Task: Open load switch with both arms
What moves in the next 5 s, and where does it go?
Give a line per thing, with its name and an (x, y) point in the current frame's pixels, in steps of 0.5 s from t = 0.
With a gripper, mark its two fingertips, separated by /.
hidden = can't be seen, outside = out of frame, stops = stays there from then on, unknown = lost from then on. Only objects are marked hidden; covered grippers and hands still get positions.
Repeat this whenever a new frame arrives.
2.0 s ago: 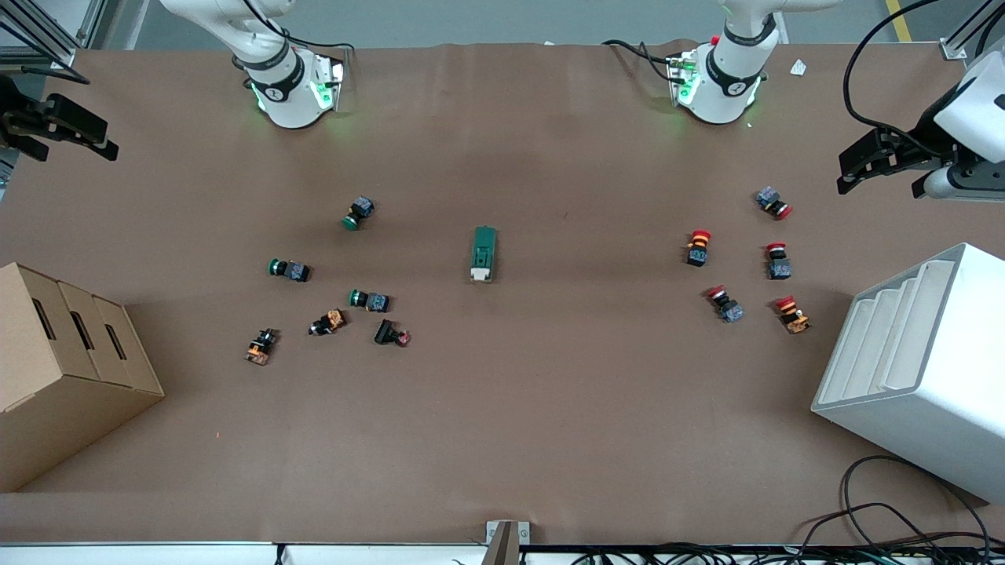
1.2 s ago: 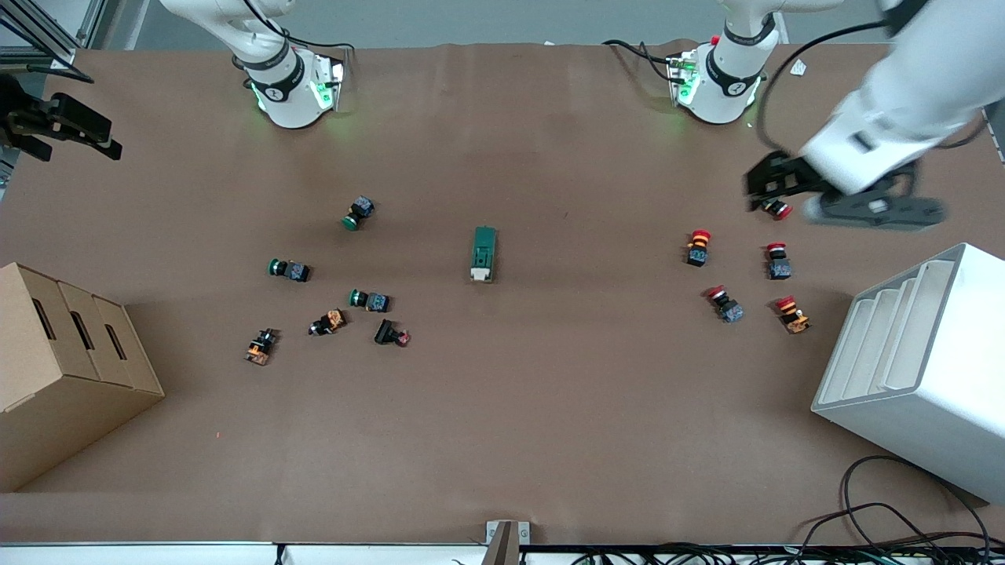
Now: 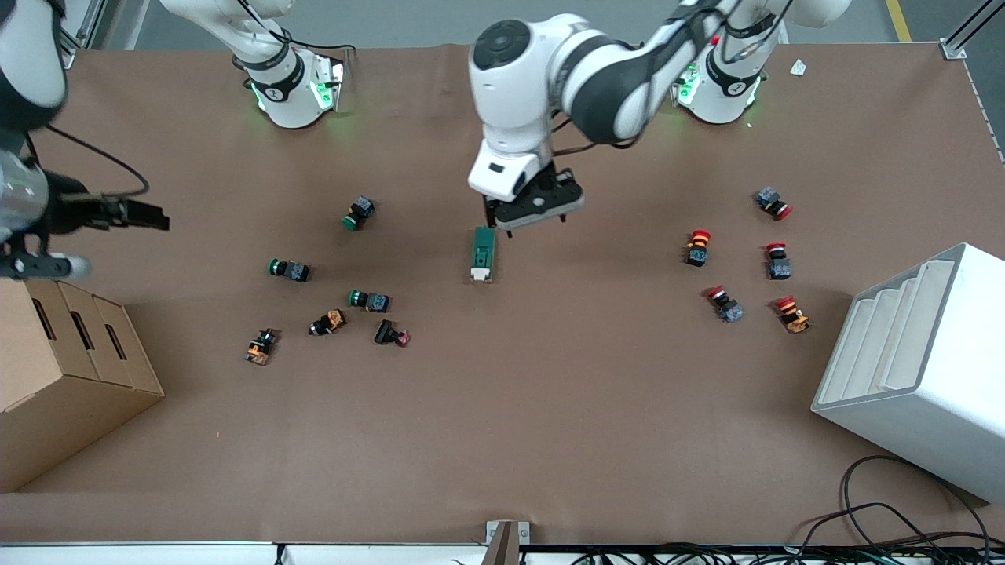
robot's left gripper: (510, 234)/(559, 219) (478, 232)/(516, 212) (469, 233)/(504, 216) (469, 237)/(504, 229) stops
robot's right gripper: (110, 223)/(166, 223) (191, 239)/(239, 249) (342, 237)/(383, 265) (413, 248)/(444, 280) (455, 251)/(479, 285) (466, 244)/(488, 277) (462, 246)/(484, 280) (458, 244)/(481, 278) (454, 233)/(478, 267) (440, 209)/(464, 241) (443, 211)/(467, 244)

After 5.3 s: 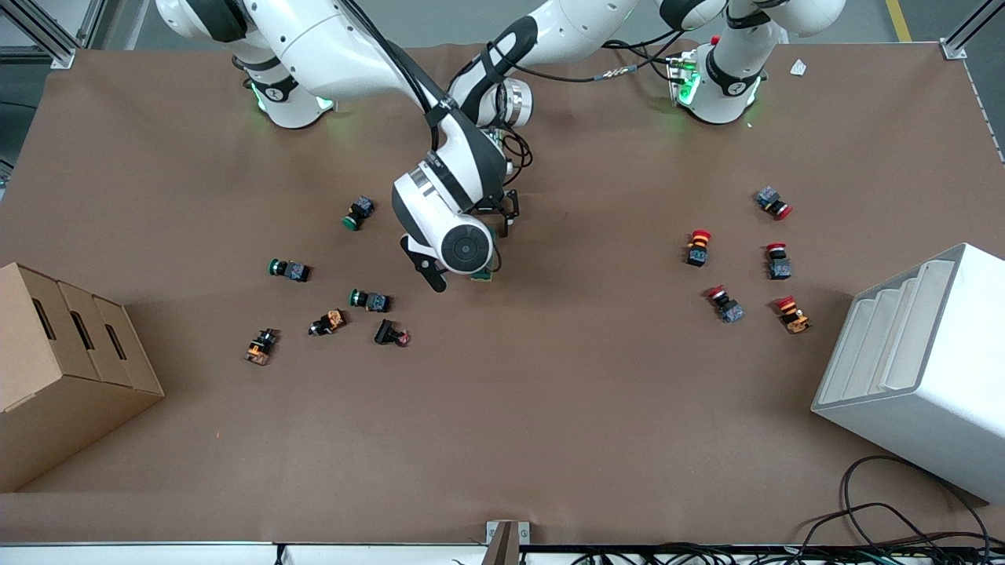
robot's left gripper: (468, 237)/(505, 236) (468, 237)/(505, 236) (468, 237)/(505, 236) (468, 237)/(505, 237) (468, 237)/(505, 237) (468, 237)/(505, 237) (468, 237)/(505, 237) (468, 237)/(505, 237) (462, 244)/(500, 240) (444, 253)/(485, 243) (471, 257)/(521, 247)
robot's right gripper: (444, 213)/(469, 246) (447, 229)/(473, 262) (451, 236)/(478, 269) (454, 231)/(481, 263) (447, 216)/(474, 248) (451, 206)/(477, 237) (451, 212)/(477, 242) (377, 251)/(416, 276) (233, 277)/(286, 285) (97, 277)/(154, 277) (77, 267)/(136, 267)

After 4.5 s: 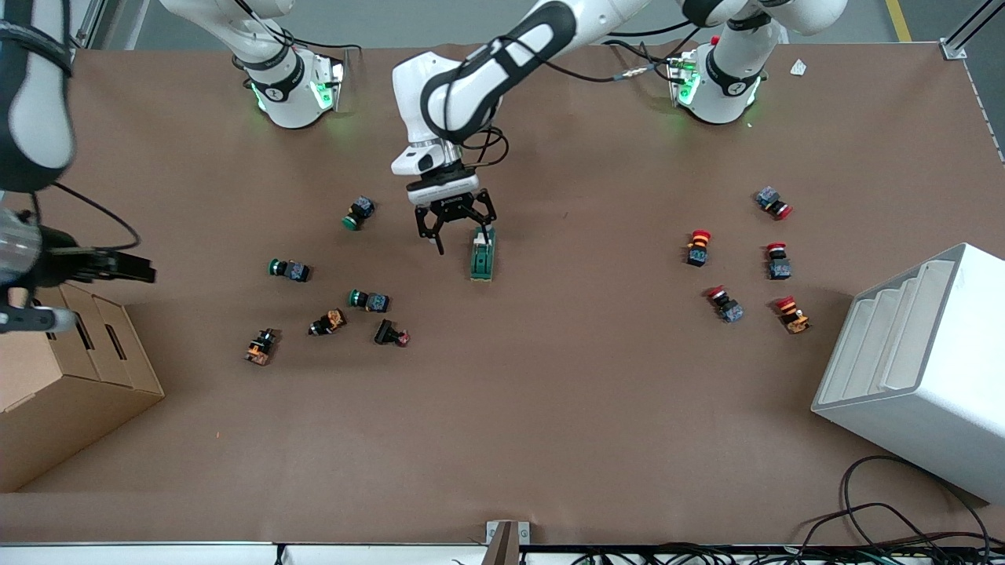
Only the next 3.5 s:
robot's left gripper: (444, 253)/(485, 243) (471, 257)/(522, 247) (570, 271)/(629, 262) (757, 263)/(825, 255) (853, 221)/(921, 221) (817, 198)/(885, 203) (817, 188)/(886, 193) (824, 178)/(893, 182)
robot's right gripper: (96, 277)/(153, 277) (77, 267)/(136, 267) (98, 243)/(154, 241) (77, 237)/(138, 234) (42, 210)/(109, 209) (31, 183)/(99, 183) (25, 157)/(95, 157) (42, 159)/(109, 156)

